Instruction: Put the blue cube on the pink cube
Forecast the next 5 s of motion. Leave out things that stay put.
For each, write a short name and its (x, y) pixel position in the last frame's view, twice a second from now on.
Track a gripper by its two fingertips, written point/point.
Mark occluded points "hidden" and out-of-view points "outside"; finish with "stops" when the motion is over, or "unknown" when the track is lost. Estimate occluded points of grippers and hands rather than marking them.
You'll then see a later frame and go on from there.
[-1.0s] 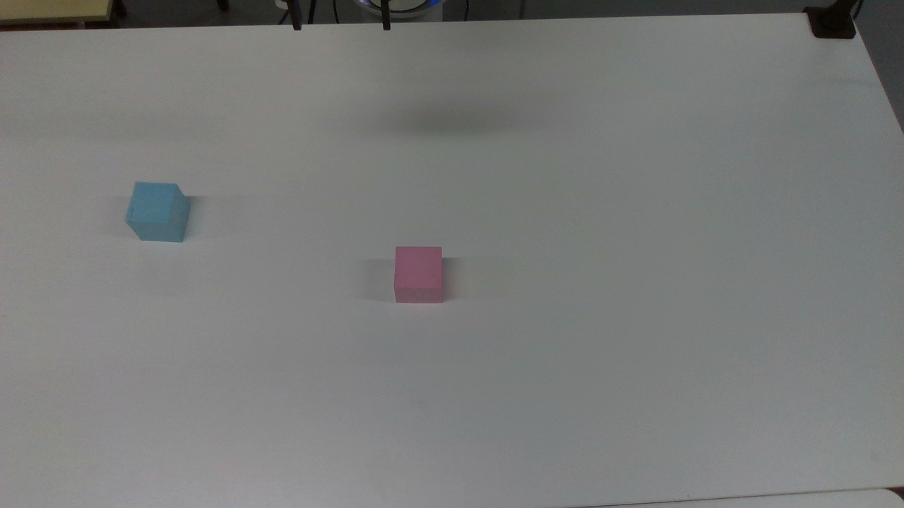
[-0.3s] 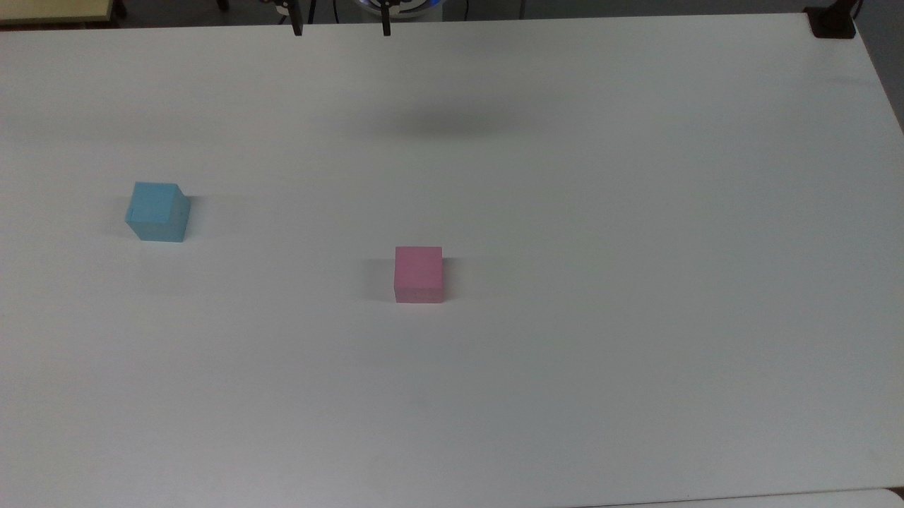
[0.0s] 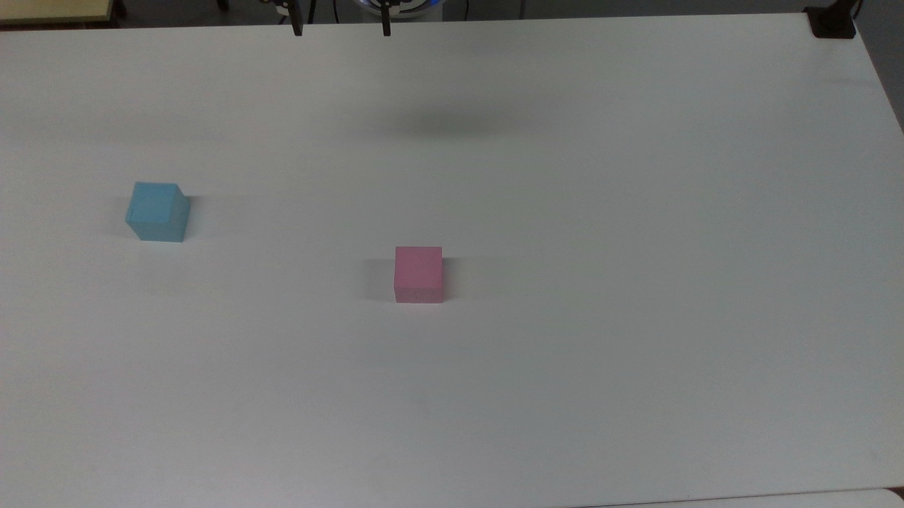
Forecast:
blue cube: (158, 212) (158, 212) (158, 212) (158, 212) (158, 212) (158, 212) (158, 212) (158, 212) (185, 224) (283, 203) (376, 225)
black robot gripper: (298, 34)/(387, 34) (298, 34)/(387, 34) (292, 37)/(381, 38) (236, 40)/(325, 38) (133, 64)/(219, 65) (97, 130)/(176, 134) (102, 191)/(175, 199) (117, 202)/(186, 211) (156, 209)/(206, 227) (254, 187)/(308, 207) (351, 212)/(402, 228)

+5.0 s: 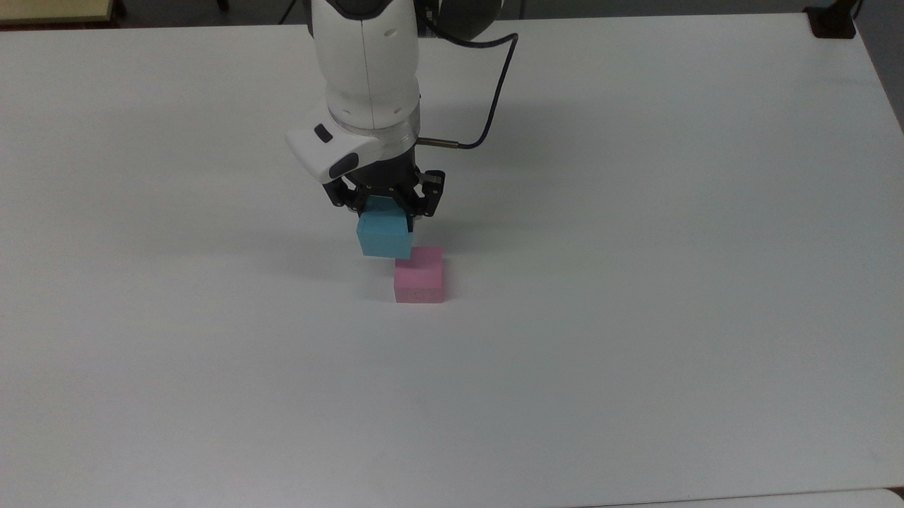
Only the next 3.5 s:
blue cube: (386, 227) (400, 243) (423, 254) stops
black robot gripper: (360, 214)/(411, 230) (376, 236)/(425, 248) (396, 253)/(450, 257) (380, 255)/(451, 261) (322, 155)/(403, 170) (253, 34)/(339, 56) outside outside

